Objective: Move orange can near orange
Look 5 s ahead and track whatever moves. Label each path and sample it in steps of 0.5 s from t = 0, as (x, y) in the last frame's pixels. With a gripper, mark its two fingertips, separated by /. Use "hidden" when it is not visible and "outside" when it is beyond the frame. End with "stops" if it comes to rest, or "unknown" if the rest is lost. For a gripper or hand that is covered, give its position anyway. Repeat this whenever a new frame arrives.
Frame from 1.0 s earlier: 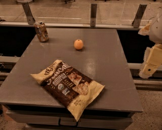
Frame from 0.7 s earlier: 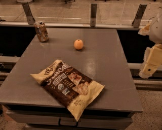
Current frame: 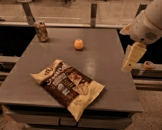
robot gripper: (125, 70)/(120, 32) (100, 60)/(96, 24) (85, 54)/(83, 20) (76, 50)/(75, 17) (65, 46)/(67, 14) (54, 40)/(59, 10) (45, 39)/(53, 10) (39, 40)/(50, 14) (37, 39)/(53, 18) (35, 38)/(51, 20) (31, 36)/(47, 21)

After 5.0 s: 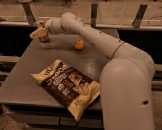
orange soda can: (42, 32) (42, 32) (43, 30) (48, 25) (54, 26) (61, 29) (67, 33) (69, 34) stops
robot gripper: (31, 36)/(47, 21) (33, 32)/(43, 25) (36, 29)/(43, 25) (41, 25)/(49, 20) (47, 26)/(55, 21) (54, 29)/(62, 24) (60, 32)/(68, 27) (62, 34)/(71, 28) (63, 36)/(73, 28) (65, 37)/(81, 23) (67, 38)/(89, 19)

